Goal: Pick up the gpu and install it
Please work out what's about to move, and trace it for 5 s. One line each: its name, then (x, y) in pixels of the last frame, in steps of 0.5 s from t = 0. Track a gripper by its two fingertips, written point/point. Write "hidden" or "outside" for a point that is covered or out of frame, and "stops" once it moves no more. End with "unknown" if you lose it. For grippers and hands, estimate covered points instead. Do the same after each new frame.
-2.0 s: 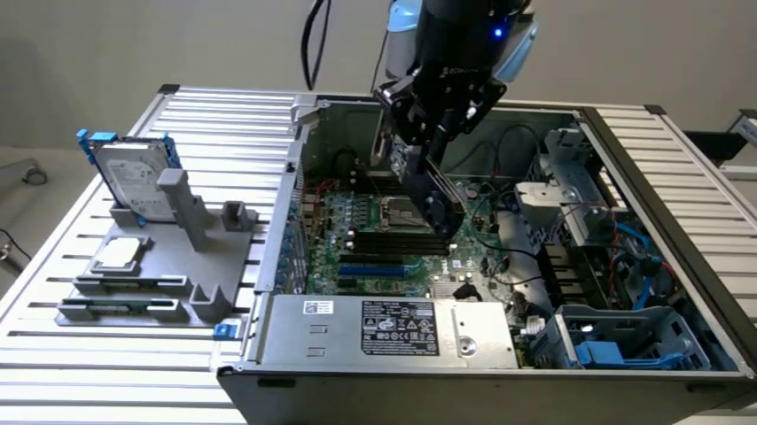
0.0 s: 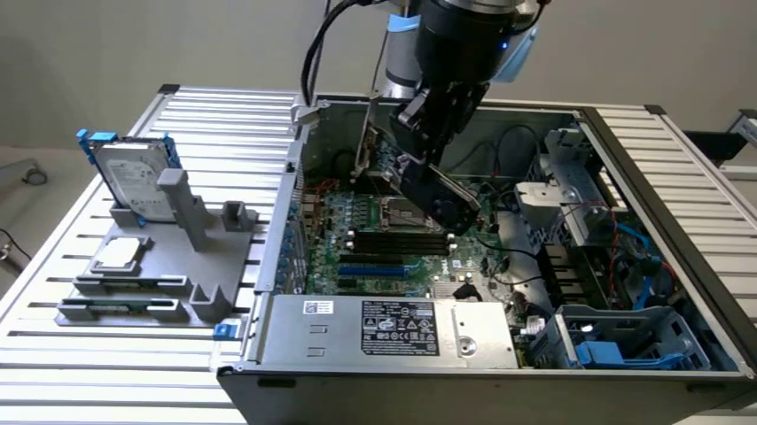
graphics card: (421, 184) (421, 185) (421, 187) (420, 190) (420, 191) (418, 191) (418, 191) (418, 192) (418, 194) (412, 197) (407, 200)
gripper: (425, 167)/(416, 173) (424, 170)/(417, 177) (423, 173)/(417, 180) (423, 176)/(418, 184) (422, 179)/(418, 187) (421, 179)/(419, 188) (420, 179)/(419, 188) (421, 181)/(420, 190) (420, 183)/(419, 192) (416, 185)/(416, 194) (409, 188)/(409, 197)

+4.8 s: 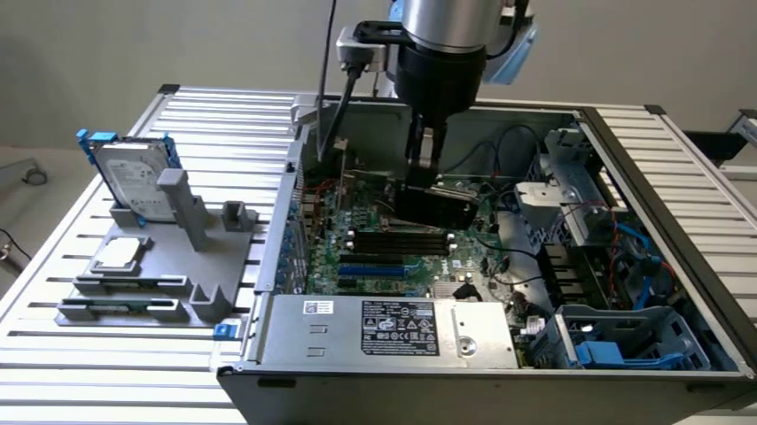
graphics card: (409, 198) (406, 201) (406, 204) (405, 206) (397, 210) (389, 213) stops
gripper: (412, 187)/(411, 196) (408, 190)/(408, 199) (408, 192)/(408, 202) (408, 195)/(408, 205) (401, 198)/(401, 208) (394, 202)/(394, 212) stops

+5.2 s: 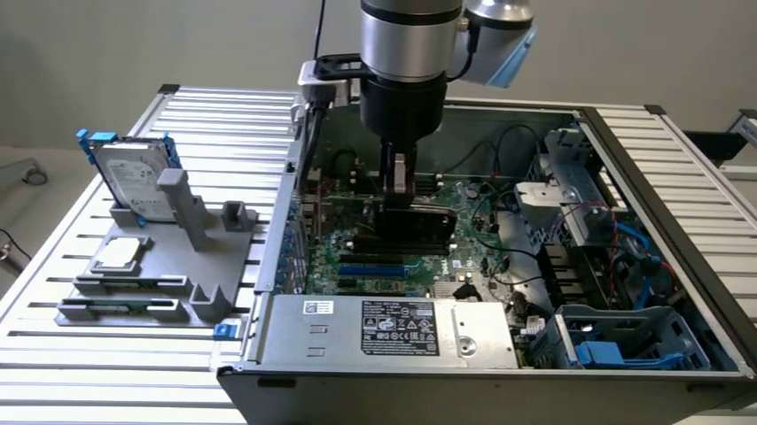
graphics card: (387, 218) (384, 221) (382, 223) (380, 225) (377, 228) (374, 230) (372, 232) (370, 235) (368, 237) stops
gripper: (390, 206)/(391, 216) (388, 209)/(389, 219) (387, 211)/(387, 221) (386, 212)/(387, 222) (383, 214)/(384, 224) (382, 216)/(382, 226) (380, 219)/(381, 229) (379, 222)/(380, 232) (378, 224)/(378, 235) stops

